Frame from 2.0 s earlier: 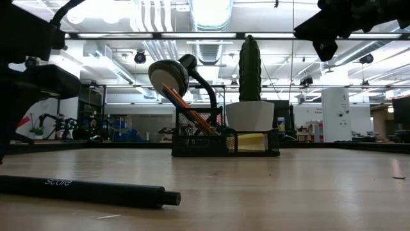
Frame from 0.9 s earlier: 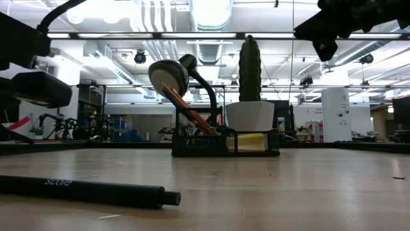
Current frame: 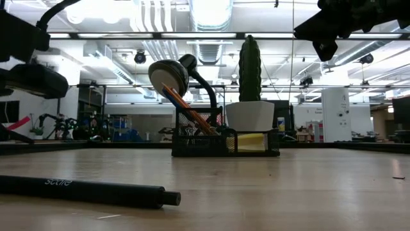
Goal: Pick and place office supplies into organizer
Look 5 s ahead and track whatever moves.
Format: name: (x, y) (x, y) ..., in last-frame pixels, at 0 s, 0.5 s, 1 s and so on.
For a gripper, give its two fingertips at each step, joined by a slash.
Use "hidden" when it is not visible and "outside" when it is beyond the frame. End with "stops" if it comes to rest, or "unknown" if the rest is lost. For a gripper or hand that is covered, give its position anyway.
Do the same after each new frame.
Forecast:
black pen: hidden hidden hidden (147, 51) (180, 51) (212, 50) (224, 64) (217, 85) (214, 93) (213, 92) (207, 119)
robot's left gripper: outside outside (82, 61)/(82, 60) (158, 43)/(158, 42) (207, 21)/(207, 21) (222, 24)/(222, 24) (223, 58)/(224, 57) (221, 74)/(221, 74) (215, 83)/(215, 83) (213, 87)/(214, 86) (212, 87)/(215, 86)

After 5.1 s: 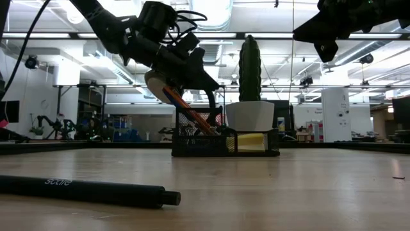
black pen with scale logo: (79, 191) (79, 191) (79, 191) (79, 191) (79, 191) (79, 191) (79, 191) (79, 191) (85, 185) (83, 184) (75, 169)
robot's left gripper: (213, 86)/(216, 85) (225, 67)/(229, 62) (237, 23)/(239, 7) (203, 12)/outside (136, 14)/outside (78, 118)/(22, 91) (69, 176)/(12, 173) (81, 180)/(33, 182) (69, 188)/(60, 189) (59, 187)/(56, 188) (64, 164)/(60, 164)
robot's right gripper: (292, 35)/(292, 38) (292, 35)/(292, 38) (292, 36)/(292, 38) (292, 36)/(292, 38) (292, 36)/(292, 38) (292, 39)/(291, 41) (291, 43)/(290, 45) stops

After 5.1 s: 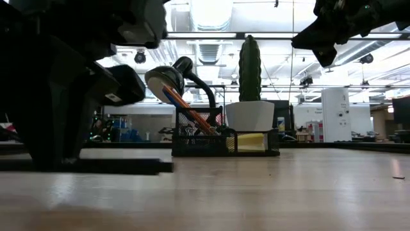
black pen with scale logo: (74, 166) (148, 93) (209, 60) (233, 55) (232, 60) (225, 83) (220, 90) (216, 98) (210, 108) (202, 121) (202, 121)
robot's left gripper: (65, 158)/(62, 157) (141, 91)/(140, 91) (206, 57)/(206, 57) (227, 56)/(228, 55) (231, 56)/(231, 55) (222, 82)/(222, 82) (218, 89)/(218, 89) (213, 97)/(214, 97) (214, 96)/(215, 95) (218, 78)/(219, 77) (209, 13)/(209, 11)

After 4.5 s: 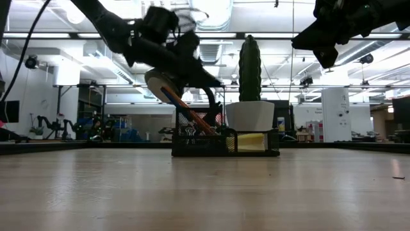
robot's left gripper: (217, 82)/(218, 81) (210, 19)/(210, 16) outside (123, 20)/(123, 20) (106, 45)/(106, 45) (105, 45)/(105, 45) (104, 45)/(104, 45) (104, 59)/(104, 59) stops
robot's right gripper: (291, 44)/(291, 46) (291, 44)/(291, 46) (291, 45)/(291, 47) (291, 45)/(291, 47) (291, 45)/(291, 47) (302, 10)/(302, 11) (329, 33)/(329, 33) (328, 47)/(328, 47) (328, 44)/(328, 44) (327, 48)/(327, 48) (327, 48)/(327, 48)

